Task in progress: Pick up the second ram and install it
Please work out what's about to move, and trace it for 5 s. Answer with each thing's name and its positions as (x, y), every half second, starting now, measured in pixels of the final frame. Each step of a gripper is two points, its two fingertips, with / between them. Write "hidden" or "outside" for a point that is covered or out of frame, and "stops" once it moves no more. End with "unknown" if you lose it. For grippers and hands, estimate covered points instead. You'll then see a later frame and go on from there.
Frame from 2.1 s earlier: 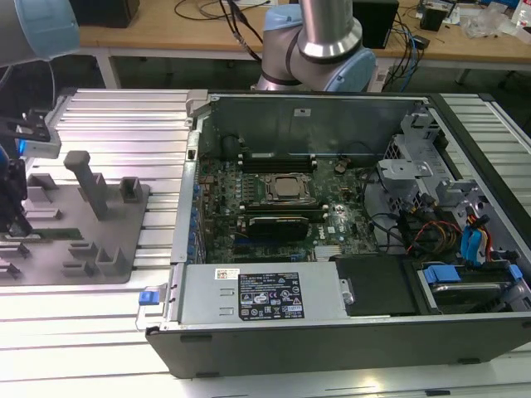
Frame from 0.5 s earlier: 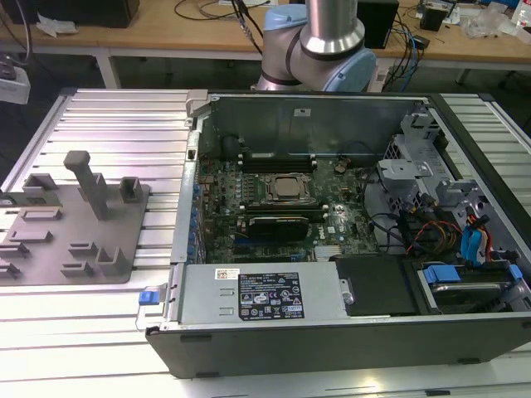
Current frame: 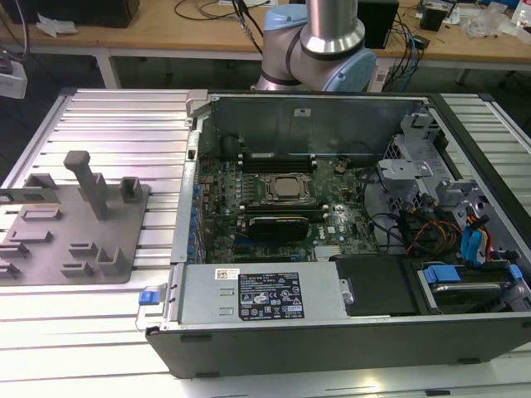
green RAM stick: (22, 196) (22, 193) (20, 186) (17, 178) (15, 168) (12, 158) (10, 147) (8, 137) (6, 127) (5, 117) (3, 107)

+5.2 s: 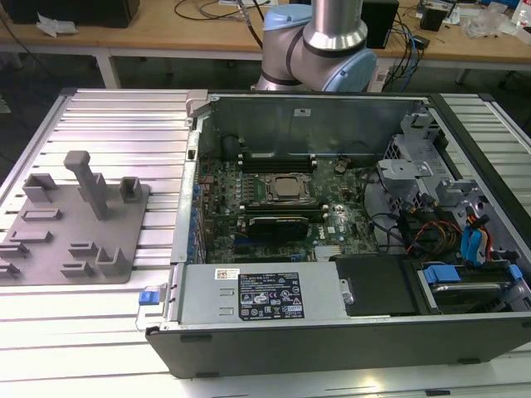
green RAM stick: (2, 103) (12, 99) (23, 99) (35, 99) (51, 99) (76, 100) (121, 100) (157, 103) (193, 111) (249, 128) (268, 132)
gripper: outside outside outside outside (17, 112)/(17, 112) (59, 112)/(59, 112) (105, 113)/(105, 113) (144, 115)/(144, 115) (175, 123)/(175, 123) (228, 138)/(228, 138) (254, 144)/(254, 144)

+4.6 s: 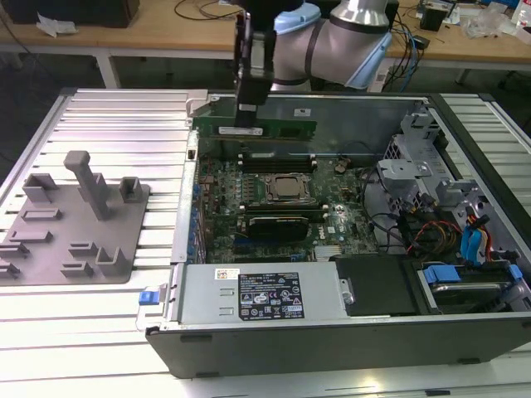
green RAM stick: (255, 129) (271, 133) (282, 136) (285, 138) (288, 140) (288, 143) (288, 145) (288, 149) (288, 158) (288, 165) (288, 172)
gripper: (235, 139)/(235, 139) (257, 144)/(257, 144) (273, 149)/(273, 149) (273, 148)/(273, 148) (273, 150)/(273, 150) (273, 154)/(273, 154) (273, 157)/(273, 157) (276, 159)/(276, 159) (275, 170)/(275, 170) (275, 177)/(275, 177) (274, 181)/(274, 181)

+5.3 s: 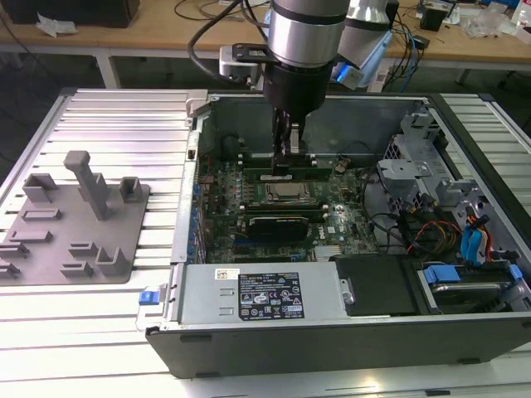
green RAM stick: (287, 176) (287, 175) (286, 175) (286, 175) (286, 177) (286, 179) (285, 180) (285, 183) (284, 187) (284, 190) (284, 193)
gripper: (274, 185)/(274, 185) (273, 186)/(273, 186) (272, 185)/(272, 185) (272, 185)/(272, 185) (272, 185)/(272, 185) (272, 187)/(272, 187) (272, 191)/(272, 191) (271, 193)/(271, 193) (271, 197)/(271, 197) (271, 201)/(271, 201) (270, 203)/(270, 203)

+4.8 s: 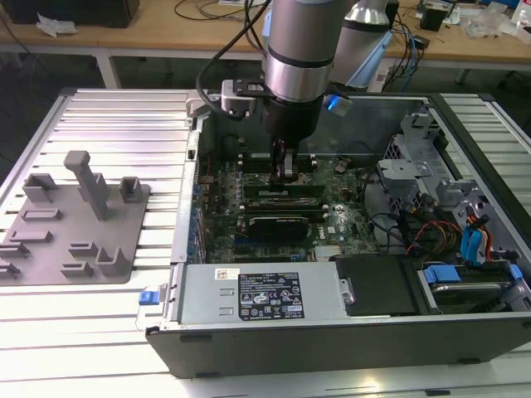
green RAM stick: (284, 192) (283, 195) (283, 198) (283, 201) stops
gripper: (270, 202)/(270, 202) (270, 206)/(270, 206) (270, 208)/(270, 208) (269, 211)/(269, 211) stops

